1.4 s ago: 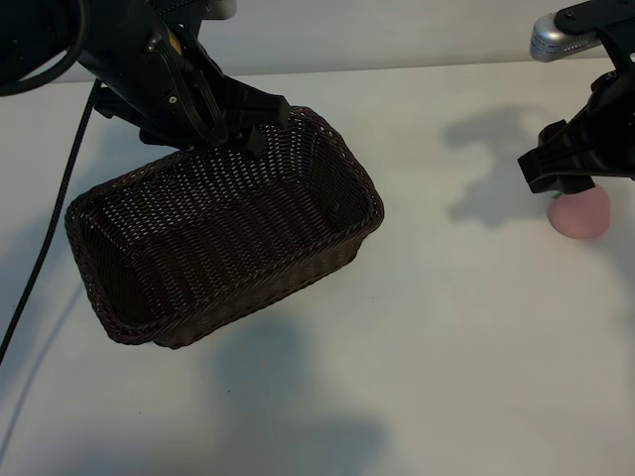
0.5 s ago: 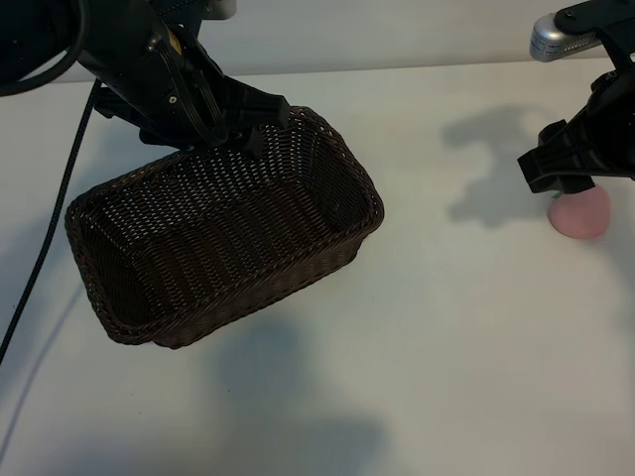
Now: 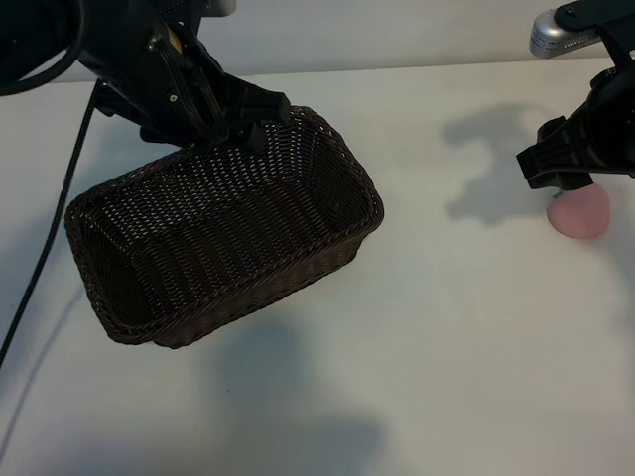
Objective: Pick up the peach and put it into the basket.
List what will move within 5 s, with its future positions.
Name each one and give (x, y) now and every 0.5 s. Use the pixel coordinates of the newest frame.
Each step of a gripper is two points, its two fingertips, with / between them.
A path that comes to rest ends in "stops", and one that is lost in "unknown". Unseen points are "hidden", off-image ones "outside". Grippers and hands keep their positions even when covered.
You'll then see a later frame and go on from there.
dark brown wicker basket: (224, 226) (224, 226) (224, 226) (224, 226) (224, 226) (225, 226) (234, 229) (249, 239) (244, 231) (248, 212) (258, 168)
robot's left gripper: (215, 142)/(263, 145) (108, 154)/(165, 156) (40, 219)/(99, 210) (52, 249)/(103, 228) (80, 277)/(127, 256) (107, 293)/(151, 273) (119, 301)/(158, 284) (124, 299)/(155, 285) (109, 268)/(139, 251) (121, 229)/(143, 212) (134, 180)/(155, 163)

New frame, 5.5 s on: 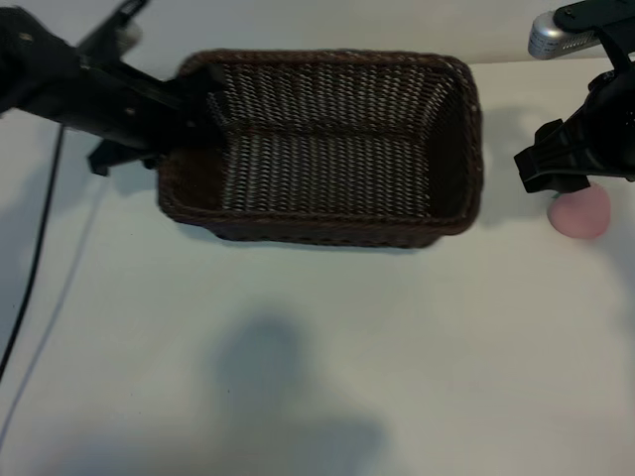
dark brown wicker basket: (322, 148) (342, 181) (344, 185) stops
robot's left gripper: (208, 152)/(229, 138) (233, 186)/(253, 173) (236, 193)/(255, 179) (225, 197)/(265, 171) (202, 168)/(249, 146) (124, 113)/(181, 109) outside/(46, 95) outside outside outside outside

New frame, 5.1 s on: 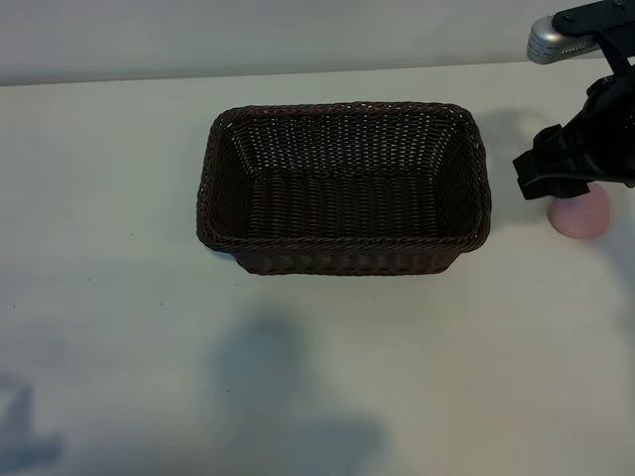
pink peach: (579, 210) (579, 210) (579, 210) (579, 210) (579, 210) (583, 212) (592, 177) (555, 127) (469, 124) (401, 170) (396, 209)
robot's right gripper: (527, 190)/(574, 177) (527, 190)/(574, 176) (546, 185)/(596, 174) (542, 195)/(591, 188) (568, 198)/(615, 200) (557, 215)/(593, 217) (585, 196)/(589, 196) (597, 105)/(602, 105) (449, 114)/(453, 113) (398, 162)/(402, 161) (390, 203)/(405, 197)

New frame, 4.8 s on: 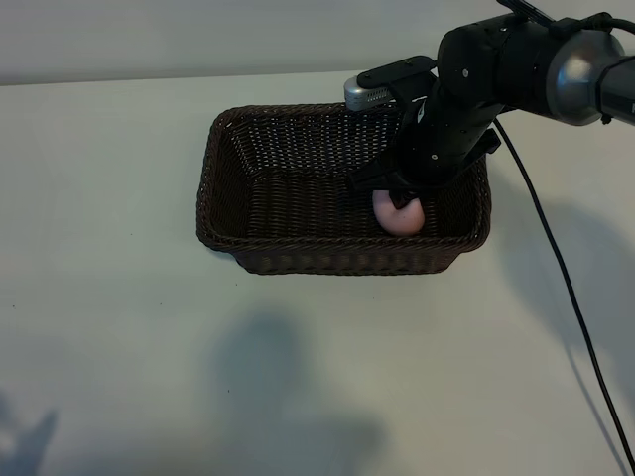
robot's right gripper: (395, 203)/(401, 201) (368, 185)/(414, 169) (389, 115)/(435, 99) (585, 59)/outside outside outside outside outside outside outside outside

